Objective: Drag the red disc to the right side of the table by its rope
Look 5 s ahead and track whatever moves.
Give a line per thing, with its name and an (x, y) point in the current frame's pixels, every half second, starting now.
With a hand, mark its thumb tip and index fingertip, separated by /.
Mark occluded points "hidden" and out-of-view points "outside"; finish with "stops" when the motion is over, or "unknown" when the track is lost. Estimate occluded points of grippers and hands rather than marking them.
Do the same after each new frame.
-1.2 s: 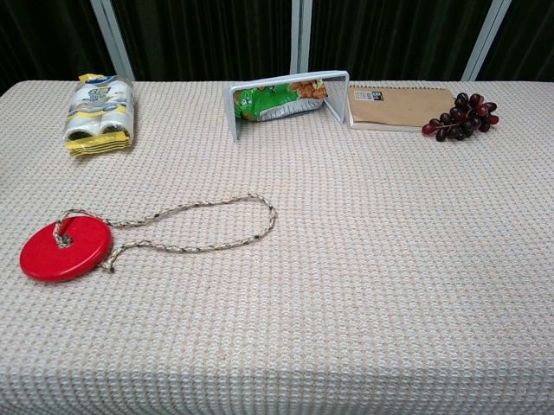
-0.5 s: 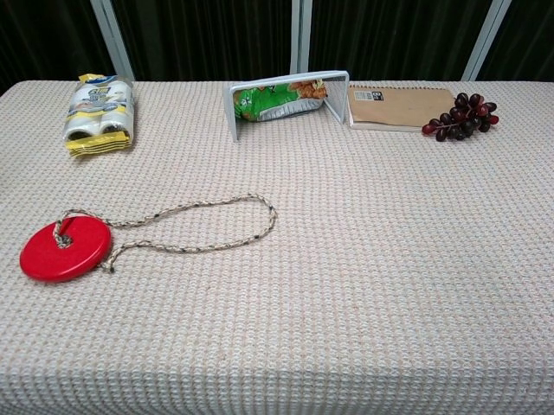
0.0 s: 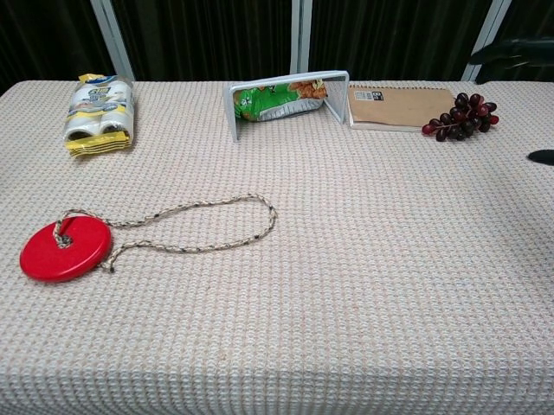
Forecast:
red disc with rope: (66, 248) (66, 248) (66, 248) (66, 248) (66, 248) (66, 248) (66, 248) (66, 248) (112, 243) (247, 232) (406, 223)
robot hand: (529, 156)/(477, 81) (336, 209)/(289, 160) (272, 241)/(238, 214) (286, 244)/(260, 224) (297, 239)/(285, 231) (298, 231)/(303, 233) (297, 209)/(304, 212) (304, 180)/(302, 177) (350, 149)/(348, 144) (417, 121)/(414, 116) outside

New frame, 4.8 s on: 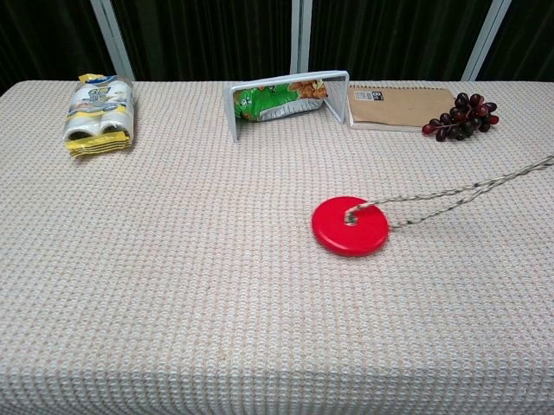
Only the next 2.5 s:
red disc with rope: (350, 226) (482, 220) (552, 218) stops

